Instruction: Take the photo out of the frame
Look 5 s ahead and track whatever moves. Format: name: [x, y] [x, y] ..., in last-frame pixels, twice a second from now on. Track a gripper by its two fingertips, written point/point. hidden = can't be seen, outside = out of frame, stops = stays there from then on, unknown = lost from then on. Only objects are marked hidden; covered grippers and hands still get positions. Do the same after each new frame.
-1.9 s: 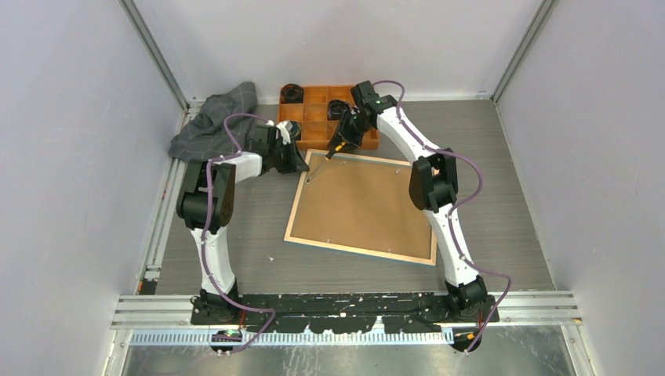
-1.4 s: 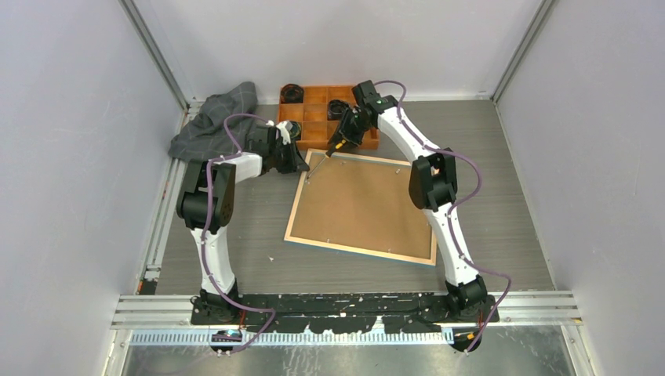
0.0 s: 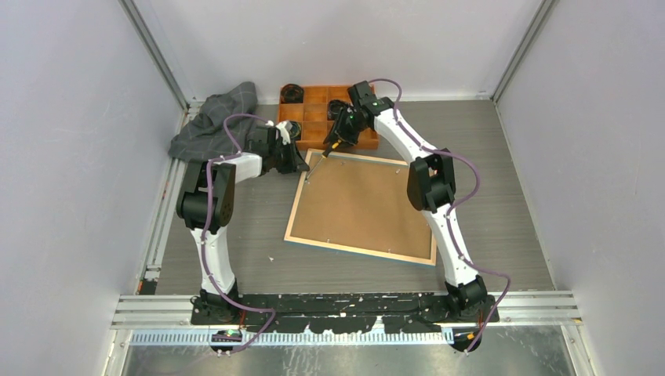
robot's right gripper: [323, 146]/[330, 150] [315, 146]/[323, 149] [311, 148]/[319, 151] [310, 149]/[318, 152] [316, 151]/[322, 156] [316, 154]/[323, 159] [312, 152]/[319, 155] [310, 152]/[316, 156] [319, 154]/[325, 159] [321, 153]/[328, 159] [324, 151]/[330, 156]

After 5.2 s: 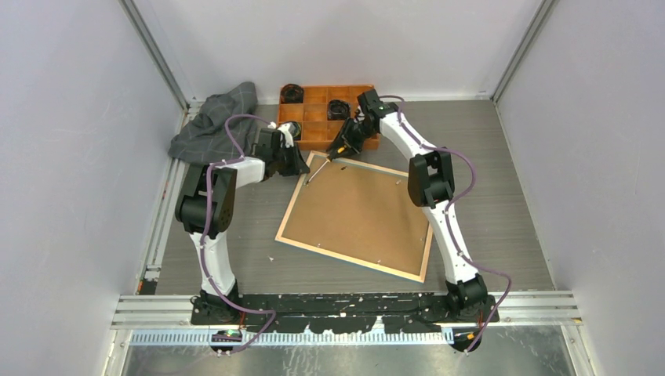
black and orange screwdriver: [328, 160] [328, 160] [326, 161] [325, 161] [325, 161] [328, 159] [327, 160] [318, 171] [323, 166] [330, 160] [378, 160]
robot's right gripper: [327, 152]/[333, 158] [326, 152]/[332, 158] [324, 152]/[330, 158] [324, 153]/[330, 158] [325, 152]/[331, 158] [328, 150]/[334, 156] [325, 152]/[331, 157] [316, 161]/[323, 166] [320, 156]/[327, 160] [327, 148]/[334, 153] [372, 149]/[381, 151]

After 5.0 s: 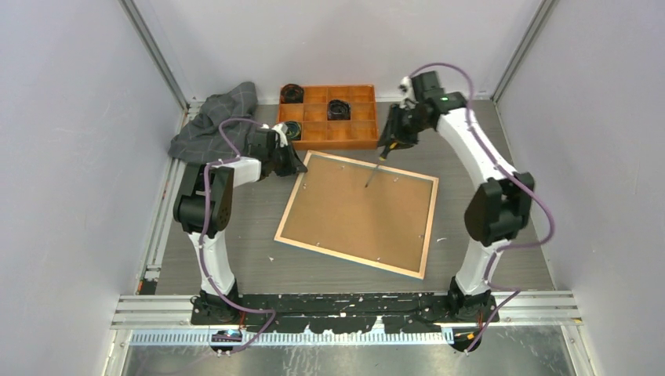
wooden picture frame: [359, 212] [350, 201] stops
black and orange screwdriver: [382, 160] [421, 171] [412, 172] [402, 173] [397, 172] [397, 171] [394, 178] [395, 184] [420, 196] [436, 204] [431, 210]
robot's left gripper: [300, 170]/[304, 169] [281, 177]/[285, 174] [272, 171]/[293, 163] [359, 160]/[370, 179] [374, 189]/[376, 200] [377, 197]/[377, 198] [371, 203]/[372, 203] [370, 205]/[371, 205] [345, 189]/[355, 205] [343, 218]/[350, 241] [356, 231]/[360, 256]
robot's right gripper: [380, 146]/[388, 148] [422, 157]/[431, 160] [417, 154]/[425, 156] [400, 157]/[404, 158] [397, 153]/[399, 153] [396, 154]/[400, 154] [397, 164]/[402, 162] [402, 177]/[404, 174] [424, 184]/[433, 181] [439, 198]/[450, 196] [428, 208]/[438, 204]

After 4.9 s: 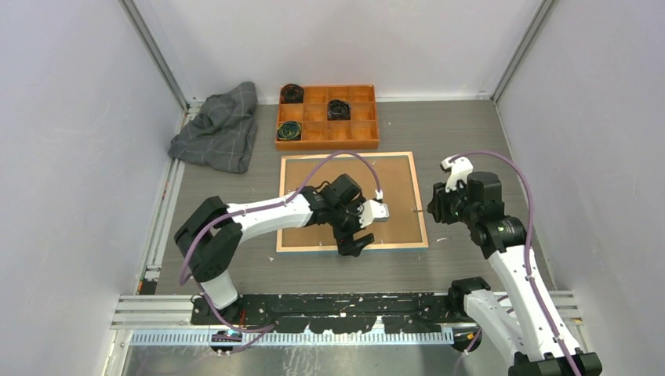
wooden picture frame: [350, 200] [353, 200] [364, 200] [369, 199] [370, 199] [370, 200] [372, 202] [374, 204] [375, 205] stops
black and orange screwdriver: [431, 210] [430, 208] [437, 207] [441, 206] [442, 206] [441, 206] [444, 206] [447, 209] stops
robot's left gripper: [355, 229]/[359, 254] [358, 234]/[363, 257] [378, 238]/[381, 248] [389, 241]/[391, 246] [392, 242]/[394, 246] [395, 243]/[396, 246] [397, 244]/[399, 247] [399, 248]/[400, 251] stops
robot's right gripper: [430, 206]/[440, 203] [429, 206]/[439, 203] [439, 205]/[450, 202] [444, 205]/[455, 201] [444, 208]/[455, 205] [439, 196]/[450, 192] [449, 204]/[459, 201] [457, 229]/[467, 224] [458, 235]/[468, 231] [455, 229]/[465, 225] [460, 216]/[470, 212]

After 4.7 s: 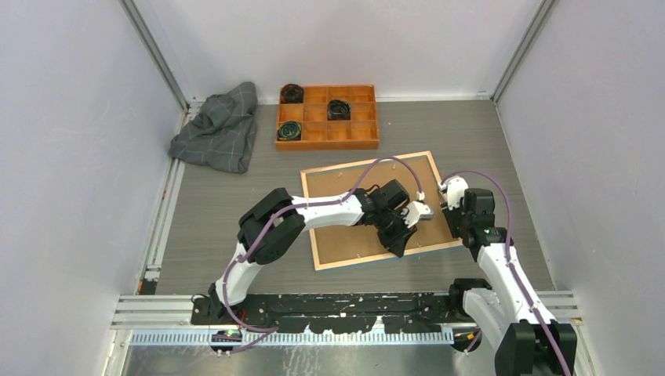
black and orange screwdriver: [448, 212] [448, 212] [448, 212] [446, 216] [434, 223] [417, 224] [402, 223] [394, 219] [393, 218] [393, 212] [392, 208]
robot's left gripper: [401, 254]/[402, 256] [400, 252]/[402, 254] [400, 251]/[402, 254] [400, 251]/[401, 253] [372, 231]/[381, 250] [312, 195]/[326, 210] [293, 207]/[308, 220] [299, 206]/[315, 216] [299, 208]/[315, 217] [295, 204]/[311, 212] [295, 193]/[313, 199]
robot's right gripper: [454, 224]/[464, 220] [462, 215]/[473, 211] [457, 233]/[467, 229] [450, 239]/[459, 234] [448, 232]/[454, 225] [437, 229]/[439, 220] [416, 226]/[416, 217] [410, 224]/[411, 215] [409, 224]/[411, 215] [410, 215]/[413, 206] [407, 219]/[410, 210]

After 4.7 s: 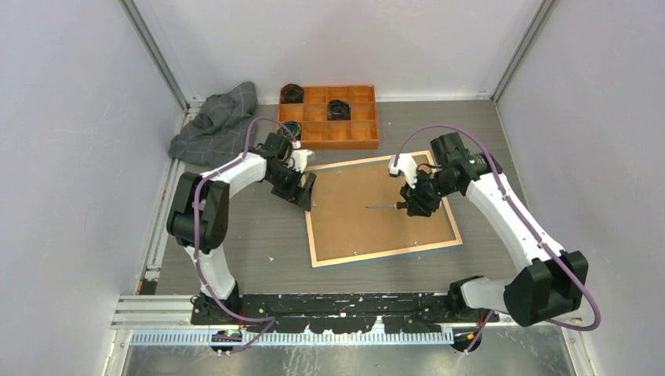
wooden picture frame: [376, 207] [376, 207] [376, 207] [375, 207] [368, 205] [363, 204] stops
black and orange screwdriver: [393, 207] [392, 210] [392, 213] [392, 213] [392, 213] [389, 215] [385, 223] [381, 229] [373, 235] [365, 234] [362, 236]
robot's left gripper: [294, 201]/[310, 208] [294, 191]/[311, 195] [295, 185]/[309, 188] [301, 187]/[306, 187] [294, 179]/[299, 180] [287, 175]/[296, 178] [284, 176]/[297, 181] [287, 198]/[299, 203] [288, 206]/[299, 210] stops
robot's right gripper: [409, 213]/[411, 204] [407, 222]/[410, 213] [405, 220]/[408, 211] [405, 219]/[408, 210] [405, 220]/[408, 211] [403, 222]/[406, 213] [400, 228]/[403, 220] [397, 234]/[398, 225] [392, 236]/[393, 228] [380, 238]/[381, 229] [377, 240]/[378, 232]

